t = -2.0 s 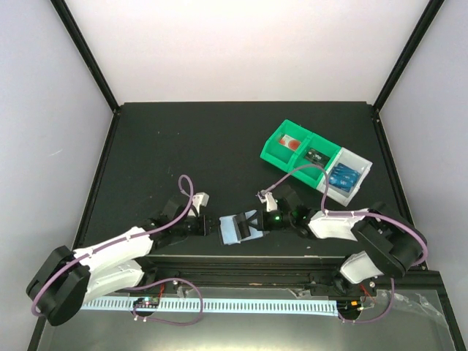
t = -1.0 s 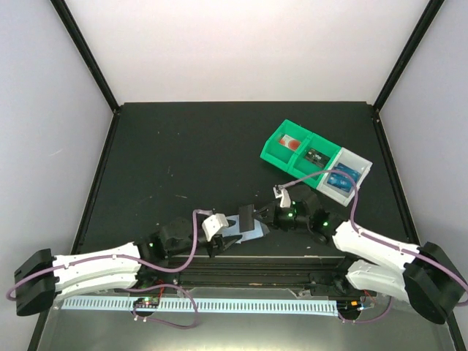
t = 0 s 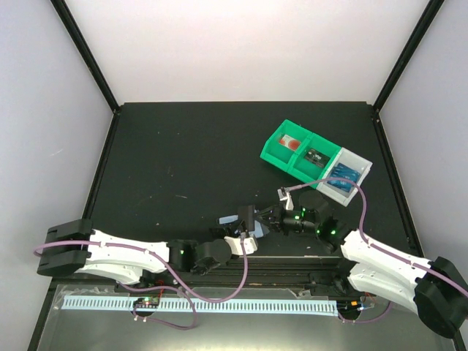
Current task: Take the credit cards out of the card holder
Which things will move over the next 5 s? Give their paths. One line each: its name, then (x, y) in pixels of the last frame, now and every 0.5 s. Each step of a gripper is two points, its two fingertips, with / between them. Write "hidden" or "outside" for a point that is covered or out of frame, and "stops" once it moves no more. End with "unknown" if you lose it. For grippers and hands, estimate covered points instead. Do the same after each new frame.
black VIP credit card: (246, 218) (247, 219) (230, 205) (229, 204) (240, 206) (243, 206) (245, 205) (249, 201) (269, 173) (311, 155) (316, 152)
robot's left gripper: (241, 219)/(245, 229) (241, 223)/(241, 224) (225, 212)/(226, 213) (225, 211)/(226, 212) (236, 215)/(237, 215) (238, 213)/(238, 213) (238, 213)/(238, 213) (230, 213)/(238, 215) (214, 220)/(232, 221) (213, 227)/(234, 230) (219, 229)/(240, 232)
robot's right gripper: (253, 216)/(254, 216) (253, 217)/(256, 220) (255, 213)/(260, 214) (254, 215)/(257, 211) (253, 213)/(256, 212) (254, 217)/(256, 216) (254, 215)/(254, 215) (258, 212)/(258, 212) (270, 186)/(270, 186) (311, 162)/(311, 163) (322, 152)/(322, 153)

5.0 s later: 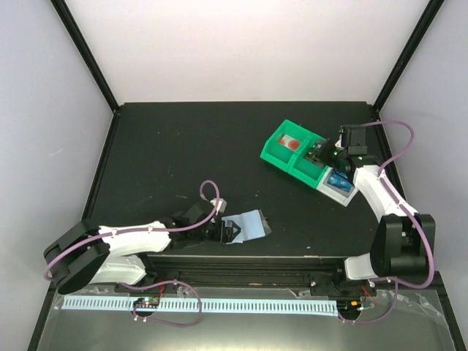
robot's left gripper: (221, 227)/(240, 230) (222, 223)/(234, 224) (223, 223)/(236, 224) (223, 224)/(236, 226) (222, 225)/(235, 226) (219, 225)/(231, 224) (220, 227)/(231, 225) (224, 226)/(234, 223) (220, 225)/(231, 222) stops
robot's right gripper: (321, 151)/(321, 152) (317, 155)/(317, 155) (315, 150)/(315, 150) (319, 150)/(321, 151) (318, 145)/(325, 150) (284, 176)/(292, 178) (266, 220)/(274, 220) (264, 227)/(267, 227) stops

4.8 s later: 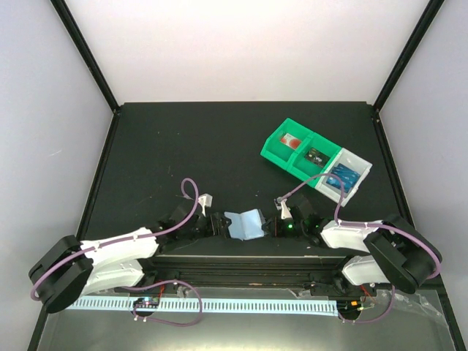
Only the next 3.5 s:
robot's left gripper: (220, 224)/(231, 222) (220, 221)/(231, 218) (220, 226)/(231, 223) (226, 224)/(236, 221) (228, 225)/(239, 222) (208, 206)/(229, 203) (177, 186)/(200, 190) (181, 190)/(200, 203)
robot's right gripper: (262, 228)/(264, 228) (261, 228)/(264, 228) (261, 228)/(263, 228) (261, 228)/(263, 228) (260, 227)/(265, 228) (265, 203)/(286, 201) (292, 181)/(317, 178) (295, 182)/(320, 180)

